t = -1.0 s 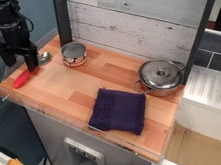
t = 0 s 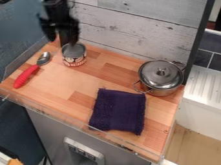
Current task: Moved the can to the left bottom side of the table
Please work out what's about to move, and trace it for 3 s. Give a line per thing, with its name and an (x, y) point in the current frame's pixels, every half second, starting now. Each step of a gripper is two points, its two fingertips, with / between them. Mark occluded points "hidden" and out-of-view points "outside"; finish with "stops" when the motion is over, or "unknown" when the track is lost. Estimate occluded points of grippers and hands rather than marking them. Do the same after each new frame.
mushroom tin can: (74, 54) (74, 54) (74, 54) (70, 62) (66, 70) (61, 76) (55, 81)
black robot gripper: (52, 41)/(73, 45) (67, 36)/(87, 40) (71, 38)/(91, 41) (67, 48)/(87, 52) (63, 58)/(82, 63) (56, 65)/(75, 71) (47, 70)/(66, 76)

